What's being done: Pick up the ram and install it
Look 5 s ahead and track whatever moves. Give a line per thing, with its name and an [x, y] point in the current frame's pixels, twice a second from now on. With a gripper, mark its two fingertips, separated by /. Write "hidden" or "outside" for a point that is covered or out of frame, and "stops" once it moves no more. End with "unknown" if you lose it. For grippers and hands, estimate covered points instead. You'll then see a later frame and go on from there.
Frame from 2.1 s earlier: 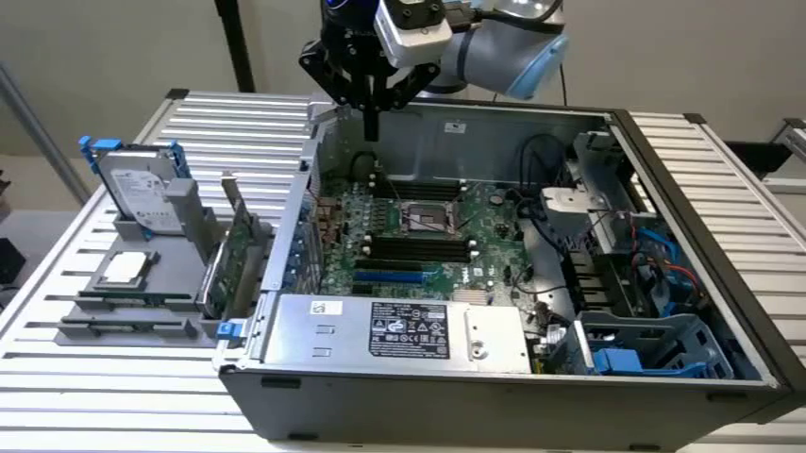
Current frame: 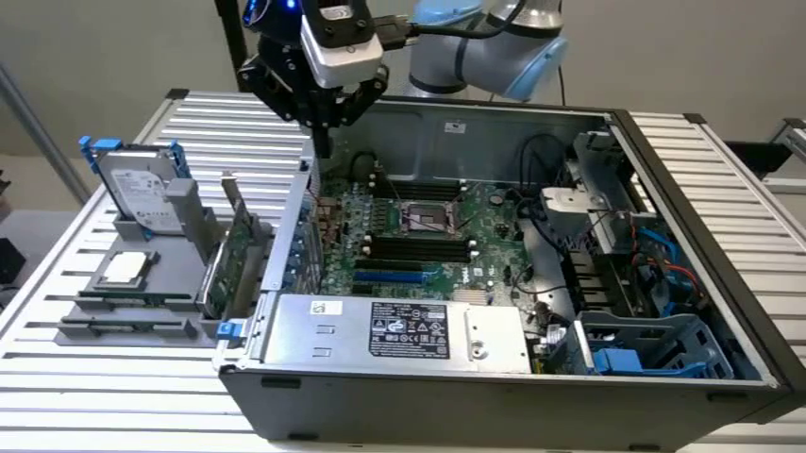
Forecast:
gripper: [325, 151]/[325, 151] [305, 156]/[305, 156] [283, 161]/[283, 161] [260, 165]/[260, 165] [236, 169]/[236, 169] [213, 173]/[213, 173] [189, 177]/[189, 177] [165, 182]/[165, 182] [142, 186]/[142, 186] [118, 190]/[118, 190] [94, 194]/[94, 194]

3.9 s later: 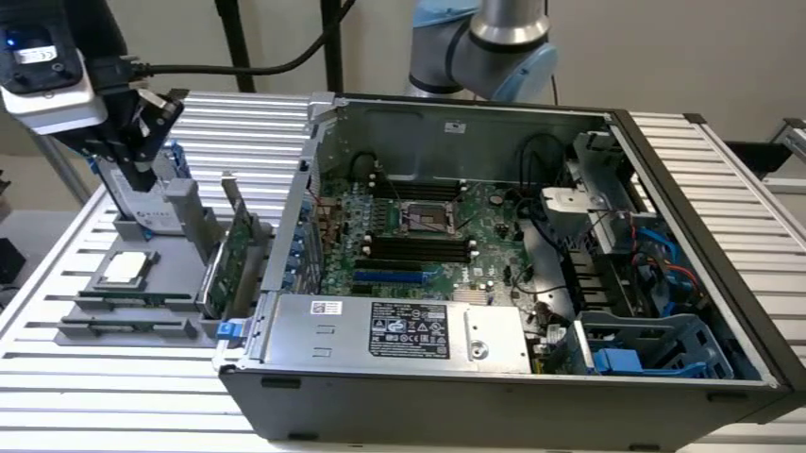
gripper: [146, 185]/[146, 185] [122, 189]/[122, 189] [99, 193]/[99, 193] [87, 198]/[87, 198] [83, 206]/[83, 206] stops

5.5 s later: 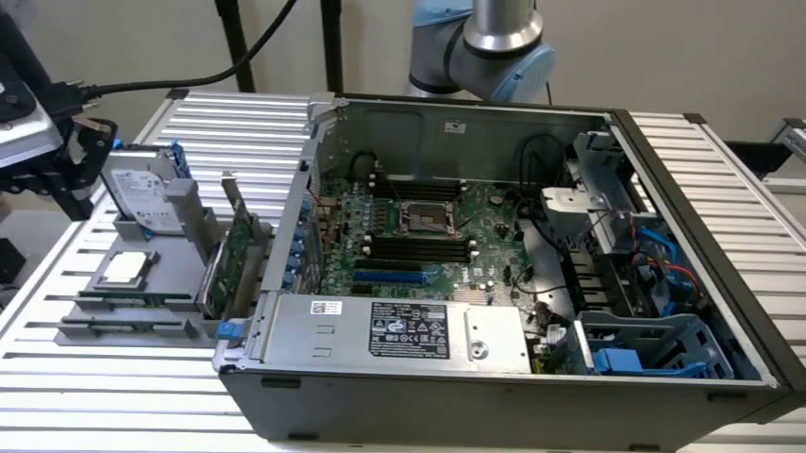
gripper: [84, 214]/[84, 214] [85, 216]/[85, 216] [86, 217]/[86, 217] [87, 220]/[87, 220] [88, 222]/[88, 222] [88, 225]/[88, 225] [89, 227]/[89, 227] [90, 230]/[90, 230] [90, 232]/[90, 232] [92, 236]/[92, 236] [94, 240]/[94, 240]

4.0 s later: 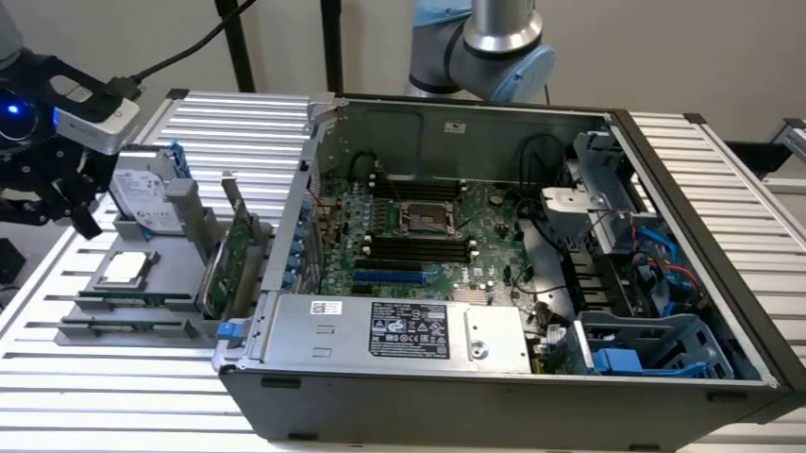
gripper: [90, 232]/[90, 232] [92, 236]/[92, 236] [94, 240]/[94, 240] [97, 244]/[97, 244] [99, 249]/[99, 249] [100, 253]/[100, 253] [101, 260]/[101, 260] [101, 270]/[101, 270] [101, 281]/[101, 281] [118, 249]/[75, 317] [120, 255]/[82, 322]

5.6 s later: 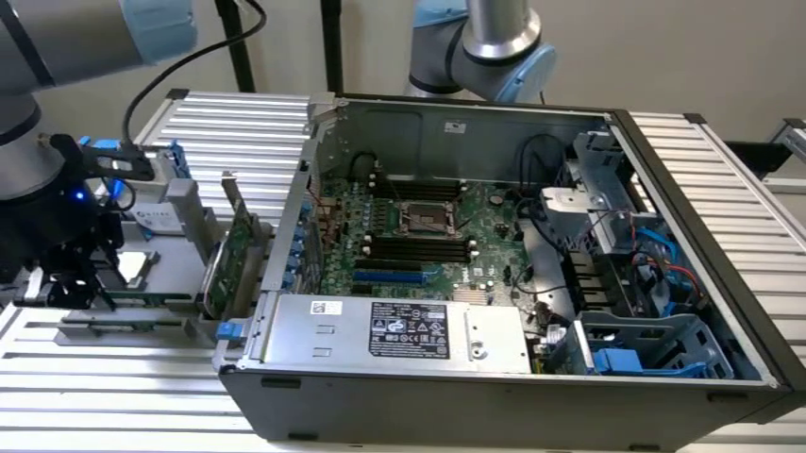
gripper: [122, 261]/[89, 328] [125, 266]/[93, 333] [128, 271]/[97, 337] [131, 276]/[101, 342] [134, 281]/[105, 347] [137, 286]/[109, 352] [139, 289]/[112, 355] [139, 288]/[112, 355] [138, 288]/[112, 355] [130, 326]/[130, 326] [130, 326]/[130, 326]

